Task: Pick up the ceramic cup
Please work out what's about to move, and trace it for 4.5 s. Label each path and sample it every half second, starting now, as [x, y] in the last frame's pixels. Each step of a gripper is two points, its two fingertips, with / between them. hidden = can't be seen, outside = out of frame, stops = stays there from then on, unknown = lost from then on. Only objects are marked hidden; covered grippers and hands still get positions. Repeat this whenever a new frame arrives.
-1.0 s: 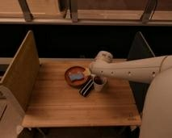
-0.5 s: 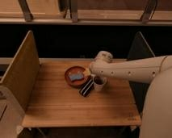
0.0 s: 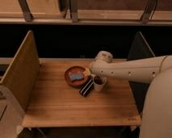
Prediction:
robot's right gripper: [85, 73]/[99, 64] [85, 73]/[99, 64] [85, 73]/[99, 64] [86, 76]/[99, 66] [84, 77]/[99, 67] [82, 81]/[96, 72] [80, 88]/[94, 78] [81, 91]/[95, 81] [83, 89]/[93, 82] [90, 83]/[92, 82]

